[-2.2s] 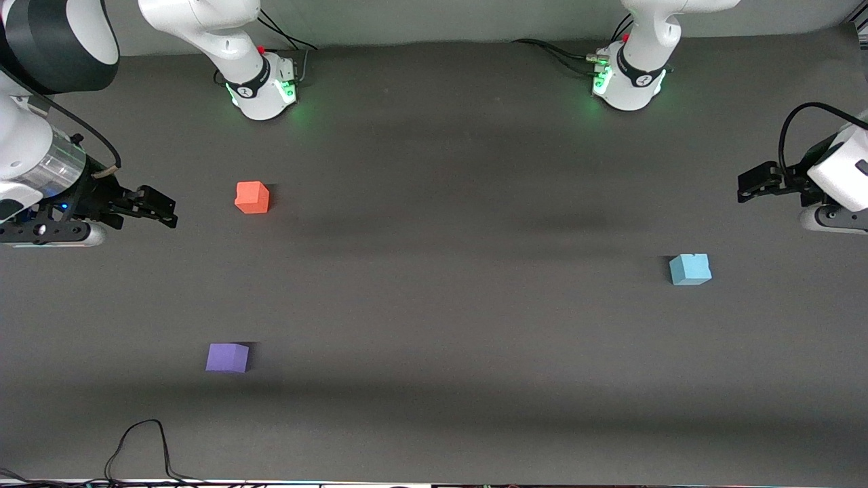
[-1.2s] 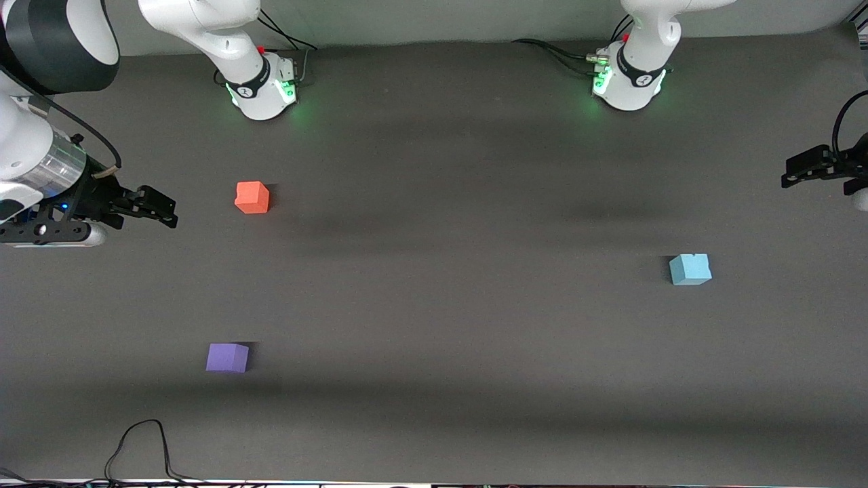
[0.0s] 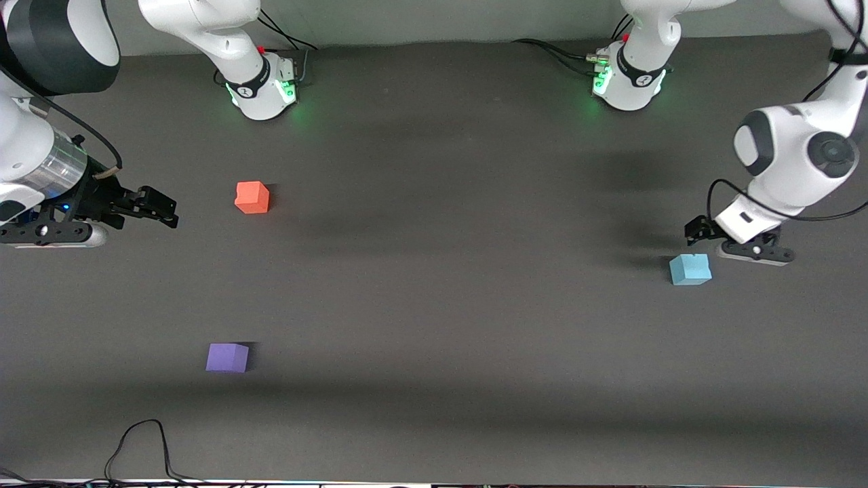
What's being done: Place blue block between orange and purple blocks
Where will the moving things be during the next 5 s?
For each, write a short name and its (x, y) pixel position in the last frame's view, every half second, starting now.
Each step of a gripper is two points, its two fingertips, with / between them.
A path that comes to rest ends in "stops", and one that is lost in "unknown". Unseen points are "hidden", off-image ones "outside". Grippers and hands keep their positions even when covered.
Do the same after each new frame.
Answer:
light blue block: (690, 268) (690, 268) (690, 268) (691, 269) (697, 268) (637, 255) hidden hidden hidden hidden (411, 226)
robot's left gripper: (691, 242)/(732, 248) (679, 258)/(718, 263) (676, 262)/(715, 267) (679, 272)/(715, 275) (685, 274)/(708, 275) (657, 259)/(684, 258) (479, 235)/(503, 230) (401, 230)/(422, 229) (397, 231)/(422, 230) (407, 240)/(447, 237) (559, 246)/(608, 244)
robot's right gripper: (125, 224)/(174, 223) (126, 224)/(175, 224) (126, 224)/(175, 223) (126, 224)/(175, 223) (126, 224)/(175, 223) (126, 224)/(175, 223) (129, 224)/(178, 223) (150, 230)/(196, 229) (153, 230)/(199, 228) (153, 230)/(199, 228) (184, 226)/(229, 221)

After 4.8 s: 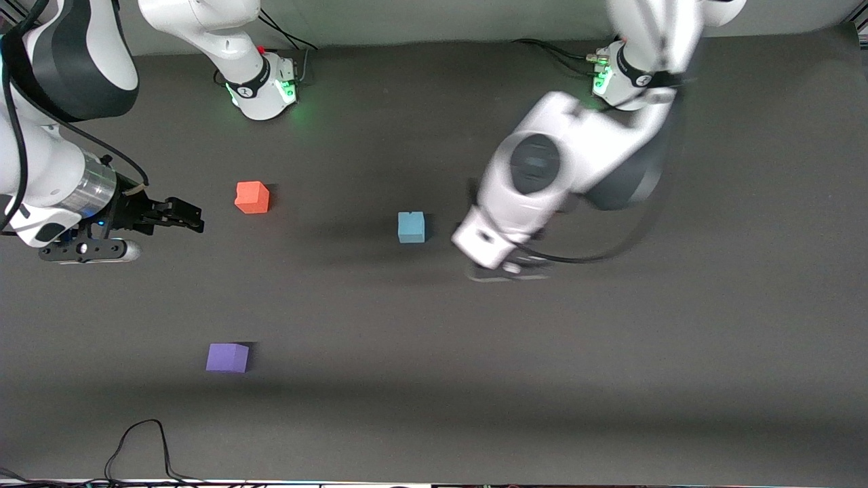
light blue block: (411, 226) (411, 226) (411, 226) (411, 226) (411, 226) (414, 226) (409, 226) (335, 238) (260, 250) (236, 260) (241, 267)
robot's left gripper: (468, 244)/(514, 241) (652, 234)/(703, 235) (731, 204)/(784, 207) (746, 192)/(804, 195) (747, 191)/(805, 194) (746, 191)/(804, 194) (738, 193)/(795, 197) (738, 193)/(796, 197) stops
robot's right gripper: (155, 230)/(201, 227) (259, 218)/(304, 212) (379, 208)/(420, 202) (384, 215)/(419, 211) (400, 218)/(433, 215) (402, 220)/(430, 218) (402, 217)/(421, 216) (318, 218)/(340, 215) (221, 237)/(242, 234) (224, 256)/(243, 253) (232, 260)/(249, 257)

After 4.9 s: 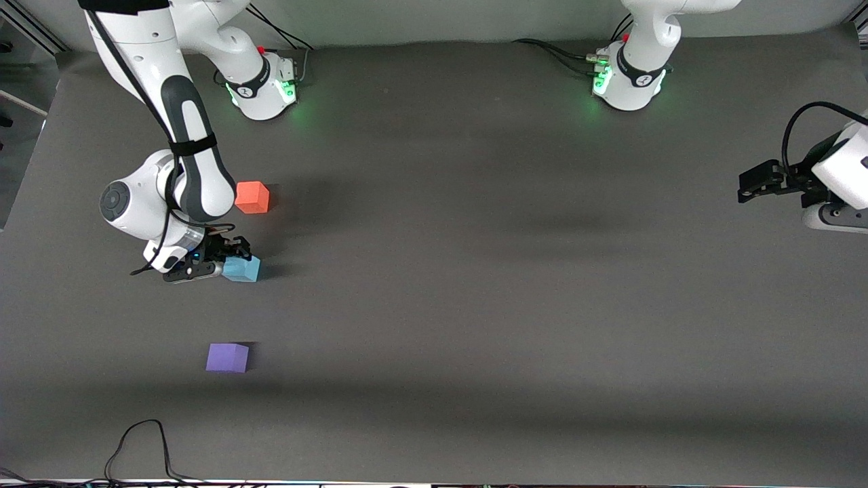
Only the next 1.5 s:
robot's right gripper: (232, 260)/(249, 257) (224, 263)/(254, 257) (188, 254)/(223, 248) (127, 214)/(172, 206)

